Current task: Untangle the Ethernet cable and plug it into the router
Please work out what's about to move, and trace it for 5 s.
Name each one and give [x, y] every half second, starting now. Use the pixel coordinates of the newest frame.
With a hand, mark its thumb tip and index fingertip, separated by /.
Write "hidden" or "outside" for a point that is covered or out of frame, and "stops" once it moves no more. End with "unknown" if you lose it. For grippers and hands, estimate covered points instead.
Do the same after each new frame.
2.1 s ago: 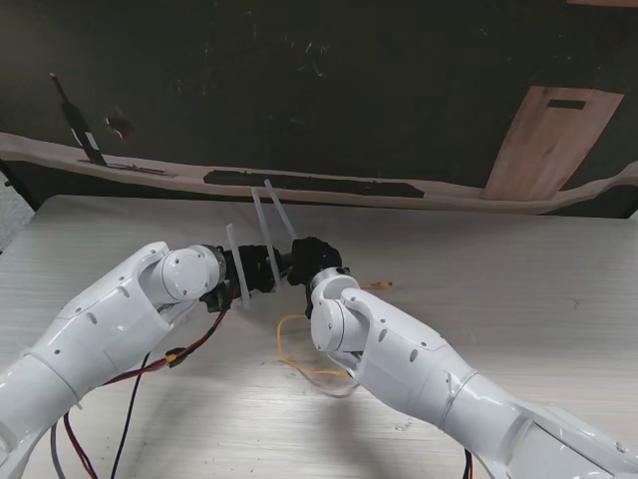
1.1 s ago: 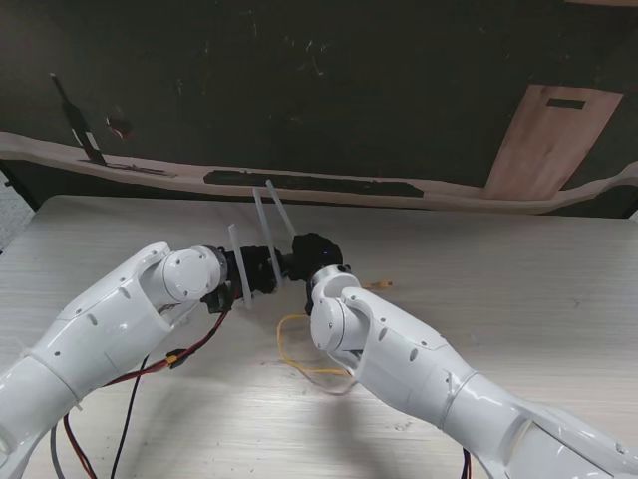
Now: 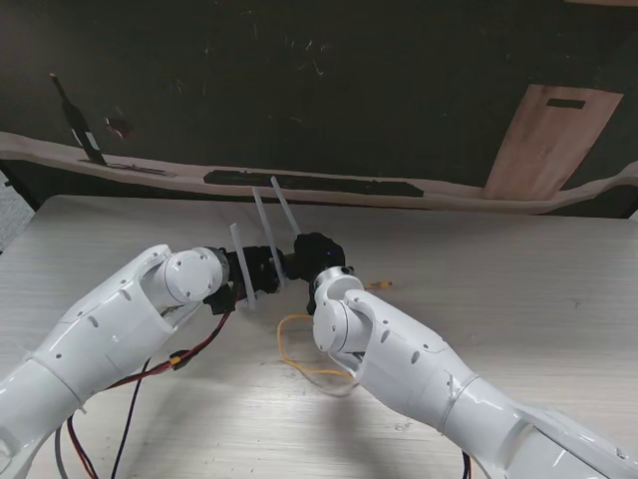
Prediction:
right hand: [290, 273]/[294, 260] [294, 269]/[298, 256] [298, 267]/[306, 253] [303, 269]/[312, 253] [304, 275]/[310, 261] [305, 281]/[308, 267] [304, 282]/[307, 268] stops

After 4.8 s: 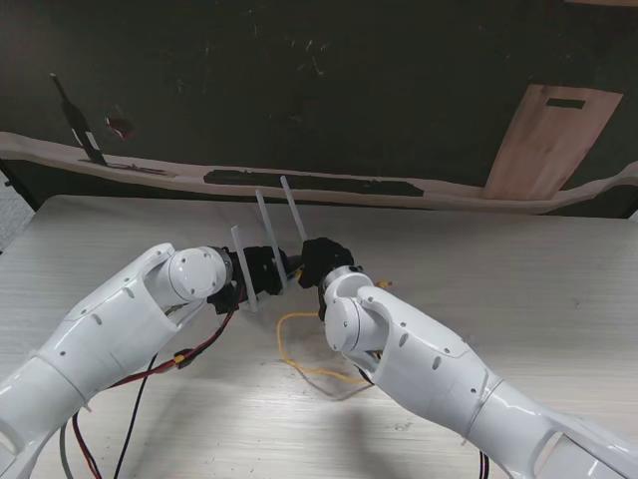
black router with white antennas: [265, 271] [265, 270] [265, 269] [265, 268] [264, 267] [263, 266] [263, 268] [264, 270] [255, 271] [238, 271] [237, 274]
yellow Ethernet cable: [331, 323] [330, 323] [329, 323] [328, 322] [327, 321] [326, 320] [323, 323] [319, 327] [315, 322] [308, 314] [308, 313]
left hand: [297, 260]/[282, 252] [296, 260]/[282, 251] [296, 260]/[281, 250] [296, 259]/[281, 249] [294, 259]/[279, 248] [293, 258]/[278, 247] [293, 259]/[278, 248] [294, 261]/[279, 250] [286, 256]/[269, 247] [271, 247]/[249, 242] [270, 250]/[247, 245]
right hand: [300, 282]/[303, 269] [299, 281]/[302, 268] [298, 280]/[301, 267] [296, 278]/[300, 265] [294, 276]/[298, 263] [291, 275]/[296, 262] [288, 276]/[293, 262] [289, 276]/[295, 253] [298, 269]/[309, 240] [315, 261]/[327, 237] [329, 259]/[341, 236]

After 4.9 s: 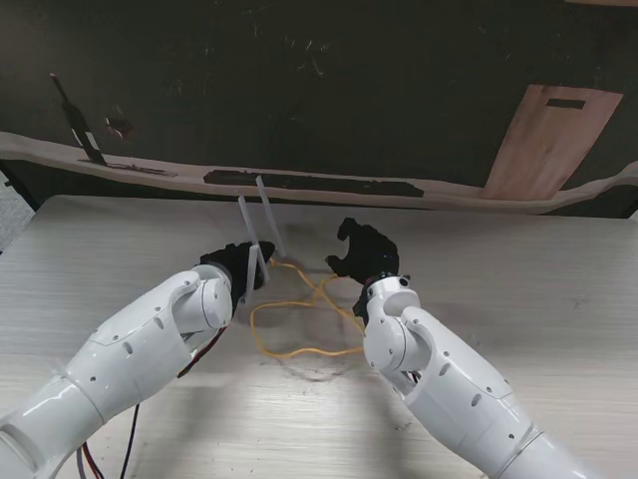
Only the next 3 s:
left hand: [269, 249]/[247, 244] [271, 255]/[248, 247] [270, 261]/[246, 244] [255, 261]/[234, 226] [252, 277]/[238, 231] [262, 300]/[254, 245] [278, 310]/[276, 255]
right hand: [328, 259]/[340, 237] [331, 257]/[344, 234] [335, 255]/[348, 231] [337, 254]/[351, 223] [347, 275]/[355, 231] [358, 300]/[358, 250] [362, 312]/[354, 256]

